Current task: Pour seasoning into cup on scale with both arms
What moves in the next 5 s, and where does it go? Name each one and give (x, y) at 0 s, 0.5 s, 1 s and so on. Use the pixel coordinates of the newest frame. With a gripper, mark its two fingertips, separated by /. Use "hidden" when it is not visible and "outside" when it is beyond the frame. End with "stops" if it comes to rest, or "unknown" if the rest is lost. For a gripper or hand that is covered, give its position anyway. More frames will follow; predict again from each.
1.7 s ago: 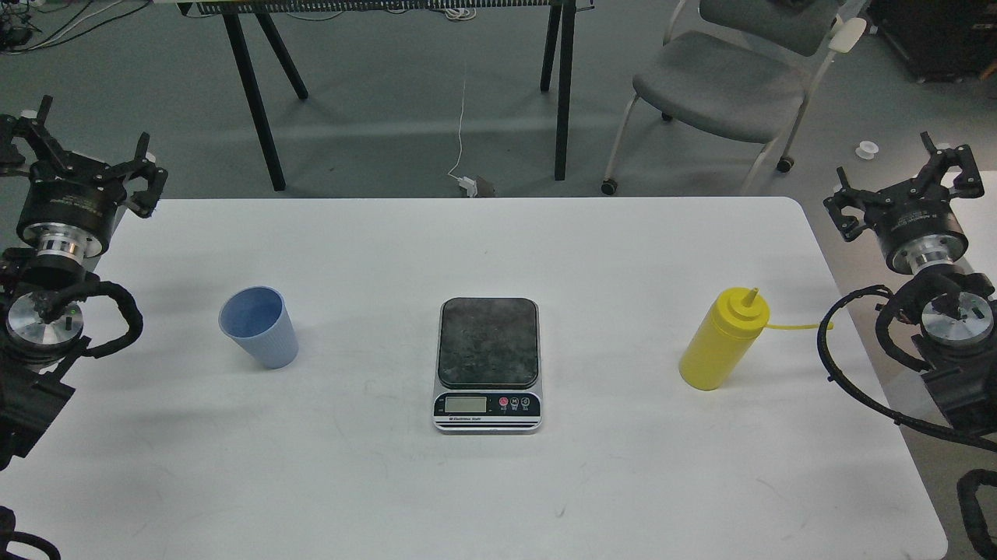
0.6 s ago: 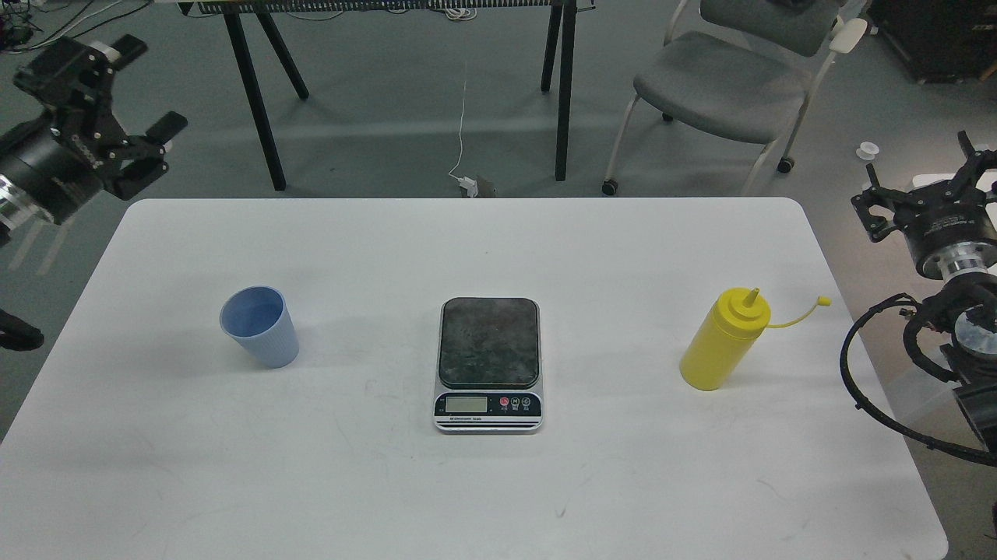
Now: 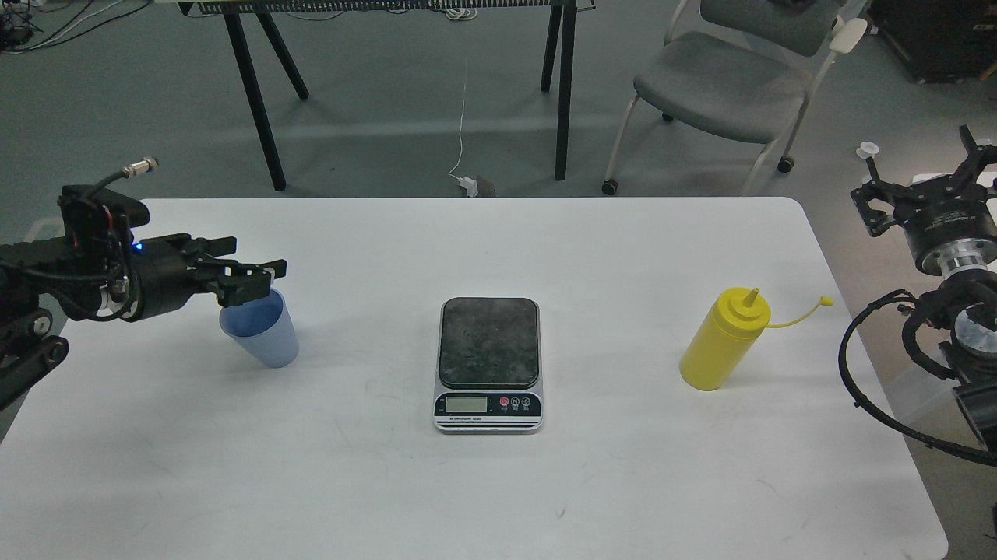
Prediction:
blue plastic cup: (260, 327) (268, 331) (276, 329) (334, 293) (454, 285) (491, 313) stops
robot's left gripper: (281, 262)/(237, 241) (264, 296)/(242, 282) (262, 305)/(257, 302) (303, 260)/(302, 260) (472, 258)/(471, 256) (483, 291)/(474, 281) (497, 284)/(462, 250) (390, 13)/(388, 75) outside/(243, 26) outside/(239, 30) outside/(240, 38)
robot's right gripper: (963, 128)/(876, 156) (972, 112)/(881, 137) (977, 110)/(886, 135) (987, 114)/(895, 139) outside/(923, 134) outside/(921, 130) outside/(923, 149) (924, 256)/(843, 278) (781, 341)/(715, 363) (756, 341)/(692, 360) (752, 292)/(718, 301)

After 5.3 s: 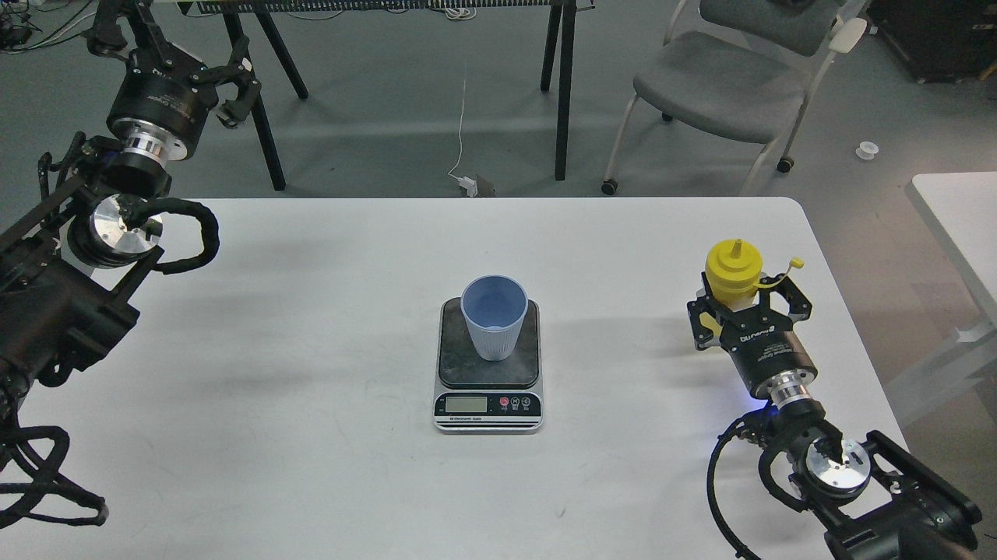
yellow squeeze bottle: (728, 291) (682, 150) (612, 109) (557, 137) (532, 149) (572, 128) (643, 124) (690, 206) (697, 265) (701, 332) (718, 336)
robot's left gripper: outside/(238, 39) (124, 24)/(211, 66) (131, 119)/(210, 153) (133, 119)/(211, 153) (136, 120)/(214, 154) (141, 114)/(220, 150) (144, 113)/(223, 148) (152, 115)/(230, 152) (189, 114)/(261, 156) (196, 127)/(266, 168) (189, 125)/(259, 167)
robot's right gripper: (741, 254)/(709, 264) (683, 92)/(660, 122) (552, 108)/(561, 128) (513, 151)/(531, 152) (470, 187)/(489, 183) (464, 169)/(483, 168) (610, 108)/(606, 133) (690, 173)/(662, 193) (699, 246)/(670, 256) (717, 306)/(678, 316) (756, 336)/(690, 351)

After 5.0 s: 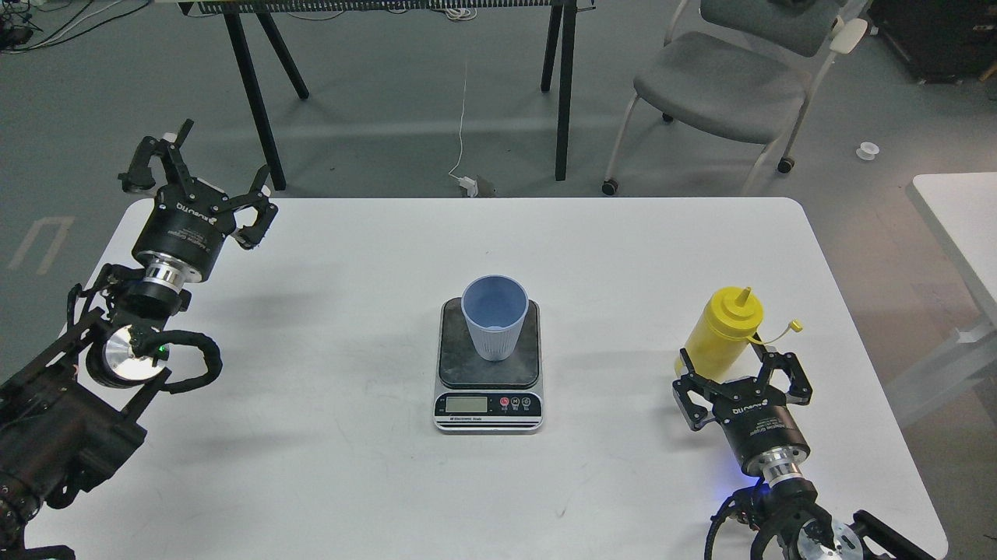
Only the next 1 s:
robot's left gripper: (190, 125)/(260, 167) (179, 116)/(251, 159) (158, 104)/(238, 143)
robot's right gripper: (755, 335)/(690, 350) (819, 377)/(751, 402) outside/(906, 242)

